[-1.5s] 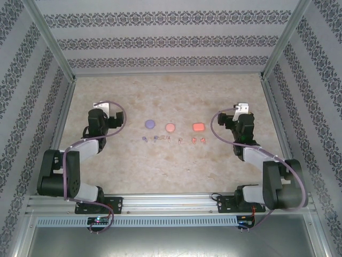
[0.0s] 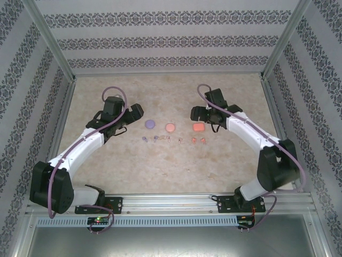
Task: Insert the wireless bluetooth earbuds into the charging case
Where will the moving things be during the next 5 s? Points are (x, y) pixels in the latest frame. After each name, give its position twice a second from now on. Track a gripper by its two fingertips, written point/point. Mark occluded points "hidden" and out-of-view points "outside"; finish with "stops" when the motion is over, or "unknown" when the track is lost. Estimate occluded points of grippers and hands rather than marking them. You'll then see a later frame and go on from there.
coral charging case: (199, 127) (199, 127) (199, 127) (199, 127) (199, 127) (198, 127) (196, 125) (190, 116) (186, 110) (184, 108) (181, 107)
robot's left gripper: (124, 118)/(140, 110) (130, 121)/(146, 114) (137, 122)/(153, 116) (138, 123)/(155, 118) (139, 121)/(156, 116) (140, 119)/(157, 113) (141, 119)/(158, 115) (158, 120)/(171, 117) (170, 118)/(178, 116) (176, 111)/(182, 110) (178, 110)/(183, 109)
robot's right gripper: (195, 115)/(211, 117) (194, 124)/(207, 125) (193, 128)/(206, 128) (193, 127)/(204, 127) (193, 127)/(204, 126) (192, 128)/(204, 127) (191, 127)/(201, 128) (186, 105)/(193, 112) (183, 102)/(189, 111) (183, 103)/(188, 112) (179, 103)/(184, 112)

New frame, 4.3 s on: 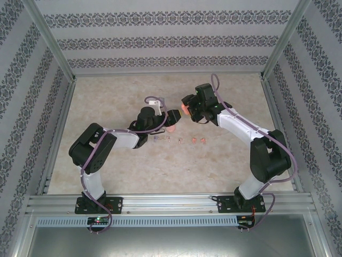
robot's left gripper: (174, 114)/(181, 112) (177, 110)/(183, 109) (179, 109)/(183, 109) (181, 109)/(183, 109) (181, 110)/(182, 110) (178, 110)/(180, 110) (180, 115)/(182, 116) (179, 114)/(180, 115) (180, 113)/(181, 114) (181, 107)/(182, 108) (181, 107)/(182, 107)
robot's right gripper: (184, 103)/(189, 112) (180, 103)/(184, 112) (178, 103)/(183, 112) (179, 103)/(184, 112) (194, 91)/(199, 104) (195, 109)/(204, 116) (186, 114)/(194, 115) (185, 112)/(192, 113) (191, 114)/(197, 116) (188, 109)/(191, 112) (187, 106)/(189, 109)

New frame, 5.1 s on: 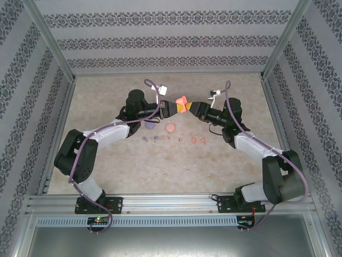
coral charging case: (182, 104) (182, 104) (183, 102) (185, 97) (185, 98) (183, 102) (180, 107) (180, 109) (180, 108) (177, 106) (169, 101)
robot's left gripper: (181, 107)/(182, 107) (182, 106)/(183, 107) (182, 105)/(183, 105) (171, 105)/(181, 108) (165, 94)/(175, 101) (172, 105)/(177, 109) (175, 108)/(178, 111) (176, 109)/(179, 111) (177, 110)/(178, 111) (176, 109)/(177, 110) (169, 99)/(171, 100)
robot's right gripper: (187, 106)/(189, 108) (186, 105)/(187, 106) (186, 105)/(186, 105) (191, 100)/(192, 100) (190, 101)/(191, 101) (189, 110)/(189, 110) (184, 110)/(184, 110) (182, 109)/(183, 109) (182, 109)/(183, 109) (187, 104)/(199, 104) (206, 104)/(225, 106)

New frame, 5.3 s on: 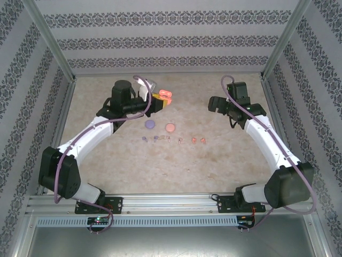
robot's left gripper: (165, 99)/(166, 101) (160, 100)/(162, 102) (164, 104)/(166, 106) (164, 104)/(166, 106) (165, 104)/(167, 106) (166, 105)/(168, 107) (166, 105)/(168, 107) (167, 106)/(169, 107) (167, 105)/(169, 107) (166, 102)/(169, 104) (170, 93)/(173, 96)
robot's right gripper: (213, 104)/(233, 108) (198, 121)/(213, 124) (189, 137)/(200, 138) (189, 138)/(198, 139) (190, 138)/(199, 139) (191, 139)/(198, 139) (192, 139)/(198, 139) (191, 138)/(195, 139) (191, 117)/(195, 119) (192, 87)/(195, 88) (187, 78)/(190, 79)

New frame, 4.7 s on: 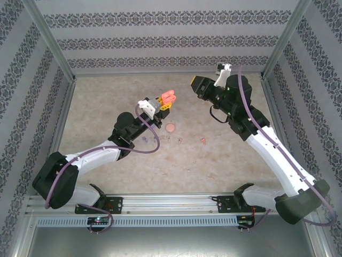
coral charging case: (168, 97) (170, 94) (171, 91) (173, 89) (172, 89) (172, 88) (172, 88) (172, 89) (172, 89) (171, 89) (167, 89)
robot's left gripper: (168, 100)/(170, 102) (171, 92)/(174, 95) (171, 91)/(174, 94) (172, 92)/(175, 94) (172, 92)/(175, 94) (172, 91)/(174, 94) (171, 91)/(174, 94) (171, 92)/(174, 94) (172, 93)/(174, 95) (171, 92)/(174, 94) (167, 92)/(170, 94)
robot's right gripper: (192, 79)/(196, 80) (181, 82)/(184, 83) (173, 85)/(175, 85) (171, 88)/(174, 88) (172, 87)/(175, 87) (170, 87)/(173, 87) (170, 87)/(173, 87) (171, 89)/(174, 89) (170, 89)/(175, 91) (170, 88)/(180, 91) (205, 95)/(217, 100)

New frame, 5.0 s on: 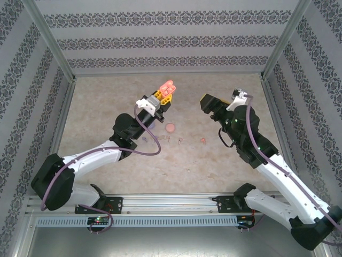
coral earbud: (203, 140) (203, 140) hidden (203, 140) (203, 140) (203, 140) (203, 140) (203, 140) hidden hidden (198, 78)
robot's right gripper: (205, 95)/(217, 101) (198, 126)/(212, 128) (196, 139)/(208, 138) (197, 140)/(206, 139) (198, 140)/(207, 139) (199, 141)/(206, 140) (199, 141)/(205, 140) (201, 140)/(205, 139) (200, 121)/(205, 121) (200, 91)/(205, 90) (189, 80)/(194, 77)

